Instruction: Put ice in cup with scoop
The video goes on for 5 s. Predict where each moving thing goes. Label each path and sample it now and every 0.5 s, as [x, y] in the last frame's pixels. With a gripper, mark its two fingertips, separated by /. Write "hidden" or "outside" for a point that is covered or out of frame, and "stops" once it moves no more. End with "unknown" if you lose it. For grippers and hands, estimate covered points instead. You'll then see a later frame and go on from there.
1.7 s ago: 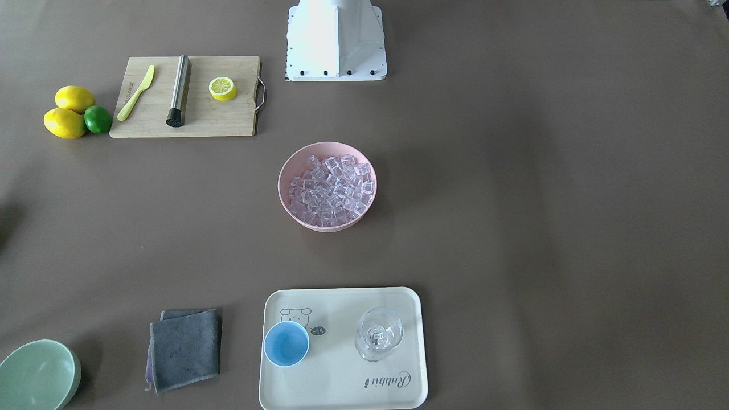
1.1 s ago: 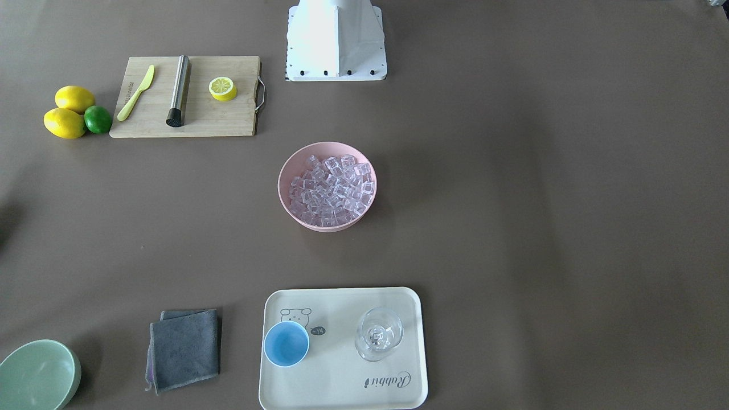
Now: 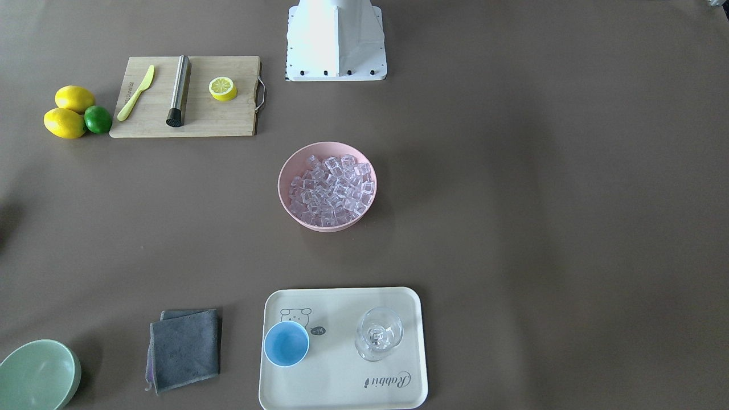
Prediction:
robot's left gripper: outside outside [726, 202]/[678, 184] [630, 214]/[590, 187] [559, 217]/[528, 186] [486, 201]/[471, 167] [450, 200]/[442, 167] [424, 198]/[420, 165] [404, 203]/[402, 170] [398, 205]/[392, 172] [384, 204]/[377, 171]
robot's right gripper: outside outside outside outside outside outside outside outside outside [10, 177]/outside [24, 170]/[14, 176]

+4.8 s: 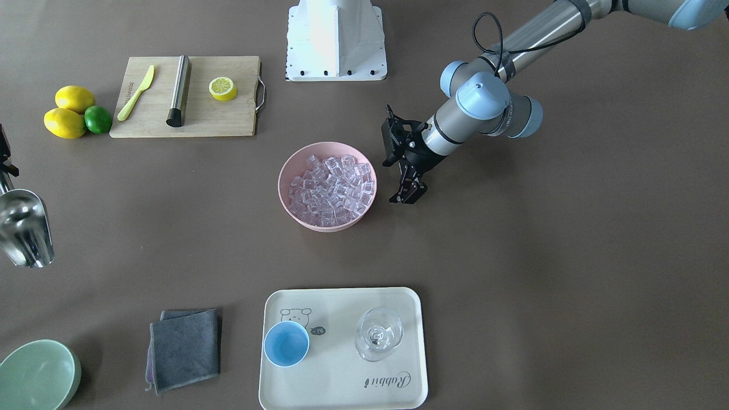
metal scoop: [20, 219] [58, 195] [95, 172] [134, 151] [188, 153] [243, 155] [257, 160] [270, 166] [282, 171] [288, 169] [292, 171]
robot's left gripper: [388, 204]/[382, 171] [383, 207]/[376, 173] [379, 217]/[373, 183] [378, 214]/[373, 179] [377, 213]/[372, 178] [376, 212]/[370, 177] stops
robot's right gripper: [18, 174]/[8, 179] [28, 152]/[18, 159] [30, 129]/[21, 137] [83, 121]/[74, 130] [152, 124]/[145, 133] [184, 122]/[178, 131] [199, 126]/[194, 135] [219, 134]/[215, 143] [229, 139]/[225, 148] [234, 137]/[231, 146] [242, 140]/[239, 149]

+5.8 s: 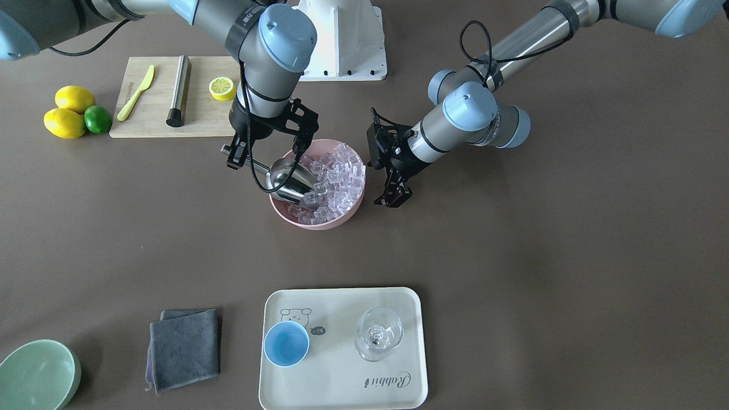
metal scoop: [288, 181] [291, 181] [293, 181] [294, 184] [295, 184] [296, 183] [298, 182] [300, 180] [302, 178] [294, 185] [278, 201]
cluster of clear ice cubes: [320, 197] [322, 198] [324, 198] [324, 200] [325, 200] [325, 199] [326, 198] [326, 196] [327, 193] [318, 201] [301, 220]
clear ice cube: [358, 183] [359, 186] [363, 192] [385, 218] [394, 229] stops
clear ice cube: [352, 194] [353, 196] [353, 198] [355, 199] [360, 211] [368, 232] [375, 252] [378, 260] stops
clear ice cube: [345, 204] [343, 206] [342, 208] [344, 208] [348, 221] [352, 243] [357, 264] [359, 273] stops
clear ice cube: [338, 204] [337, 206] [336, 209] [338, 212] [342, 218] [347, 227] [353, 236] [354, 241] stops
clear ice cube: [346, 188] [348, 189] [350, 189] [355, 190] [357, 192] [357, 195] [357, 198] [362, 207] [371, 219] [375, 224] [375, 224]
clear ice cube: [329, 212] [329, 213] [329, 214] [331, 217] [331, 218] [331, 220] [331, 222] [327, 238] [319, 263] [316, 274] [316, 274]
clear ice cube: [331, 199] [332, 201] [333, 202] [336, 203] [338, 206] [339, 209] [340, 213] [336, 235] [330, 267] [327, 282] [327, 282]
clear ice cube: [319, 214] [320, 213] [321, 213] [321, 215] [320, 217] [319, 220] [317, 222] [301, 243] [277, 273] [265, 287] [265, 287]
clear ice cube: [323, 205] [325, 205] [327, 205] [328, 207] [329, 208] [330, 207] [331, 205] [332, 204] [333, 202] [325, 212] [307, 232]
robot's right gripper: [236, 158]/[233, 166] [237, 157]/[234, 165] [245, 160]/[241, 167] [248, 161]/[244, 169] [251, 163]/[247, 170] [253, 158]/[248, 165] [253, 159]/[249, 166] [258, 156]/[252, 163] [259, 155]/[253, 162] [258, 153]/[252, 160] [242, 165]/[234, 172]

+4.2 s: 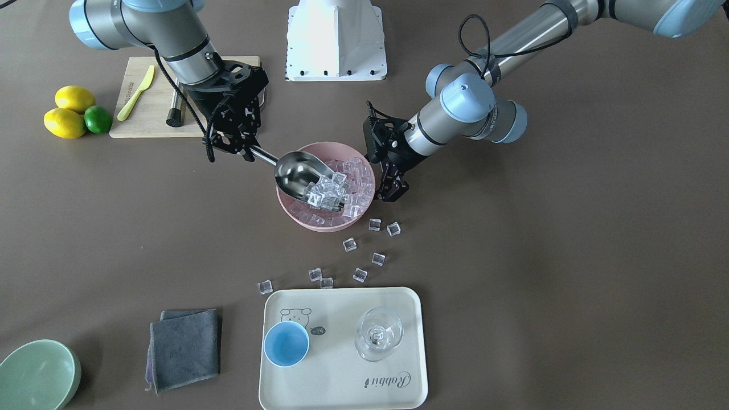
metal scoop: [303, 177] [286, 193] [269, 212] [244, 251] [238, 276] [246, 288] [253, 301] [250, 305] [246, 307] [246, 305] [169, 279]
cluster of clear ice cubes: [327, 191] [310, 210] [291, 233] [264, 277] [256, 303] [264, 314] [272, 326] [277, 334] [283, 342] [287, 344] [288, 345]
clear ice cube: [334, 202] [317, 221] [298, 245] [271, 289] [263, 315] [271, 327] [278, 338] [285, 359] [292, 380] [294, 394] [295, 397]
robot's left gripper: [369, 201]/[362, 166] [373, 200]/[365, 165] [385, 194]/[378, 159] [416, 189]/[405, 152] [459, 195]/[434, 161] [531, 198]/[495, 171] [606, 200]/[565, 179] [715, 188]/[671, 176] outside outside outside
robot's right gripper: [258, 153]/[253, 161] [252, 157]/[246, 164] [232, 176]/[223, 183] [210, 207]/[200, 213] [209, 233]/[198, 239] [211, 243]/[200, 250] [223, 248]/[212, 254] [215, 247]/[204, 254] [210, 250]/[199, 258] [211, 249]/[200, 257] [160, 230]/[149, 237]

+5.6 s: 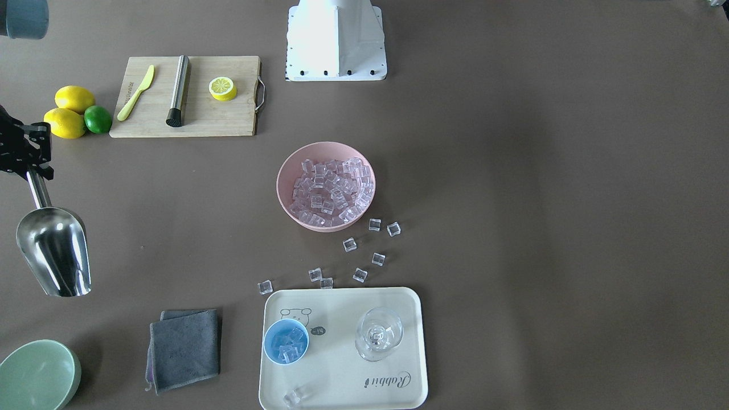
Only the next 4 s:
metal scoop: [51, 241] [13, 229] [0, 228] hidden hidden [0, 221] stops
robot's right gripper: [53, 177]/[39, 180] [9, 162]/outside outside outside outside outside outside outside outside

